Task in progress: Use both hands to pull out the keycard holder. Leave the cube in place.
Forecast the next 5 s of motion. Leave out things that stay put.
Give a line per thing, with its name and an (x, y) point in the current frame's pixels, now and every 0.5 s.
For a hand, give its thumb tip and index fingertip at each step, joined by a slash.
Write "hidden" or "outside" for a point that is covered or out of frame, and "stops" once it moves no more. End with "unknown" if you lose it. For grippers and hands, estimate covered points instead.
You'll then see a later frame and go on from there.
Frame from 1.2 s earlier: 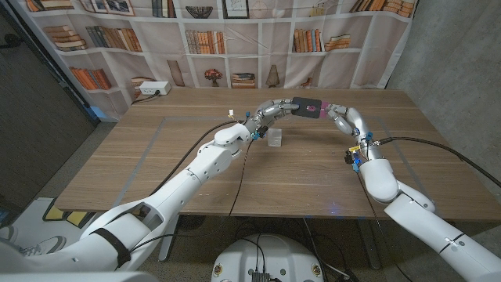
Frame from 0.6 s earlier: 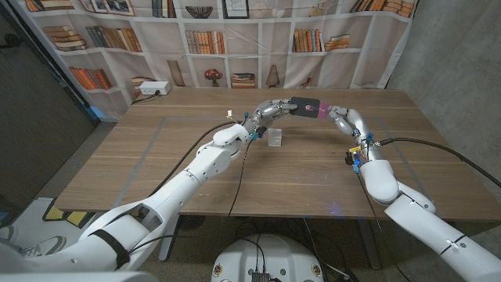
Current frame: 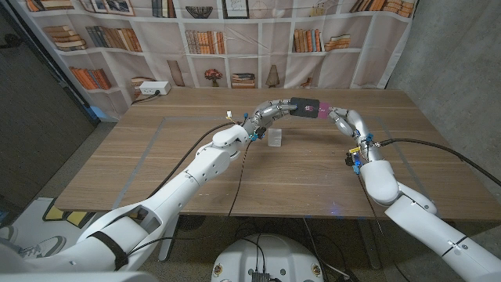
right hand: (329, 111)/(330, 109) (328, 110)/(331, 108) (328, 109)/(332, 107) (328, 107)/(335, 104) (328, 104)/(339, 98) (327, 102)/(338, 94) (326, 103)/(335, 92) (321, 102)/(329, 93) (317, 102)/(325, 94) (318, 104)/(322, 96) (319, 105)/(322, 98)

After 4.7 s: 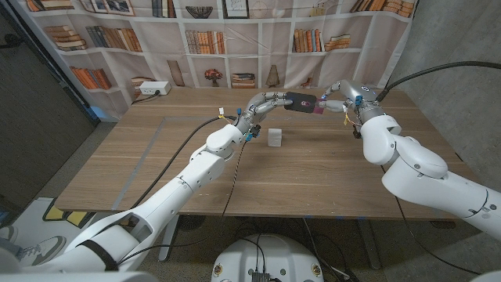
black keycard holder: (300, 103) (300, 103) (299, 104) (298, 105) (294, 105) (288, 103) (282, 102) (274, 100) (269, 99) (265, 99) (262, 96)
left hand: (292, 102)/(289, 96) (292, 102)/(289, 96) (291, 103)/(288, 97) (289, 104)/(286, 98) (286, 104)/(283, 99) (279, 103)/(277, 98) (274, 103)/(271, 97) (265, 101)/(263, 96) (261, 99)/(258, 94) (256, 98)/(254, 92) (254, 96)/(250, 91)

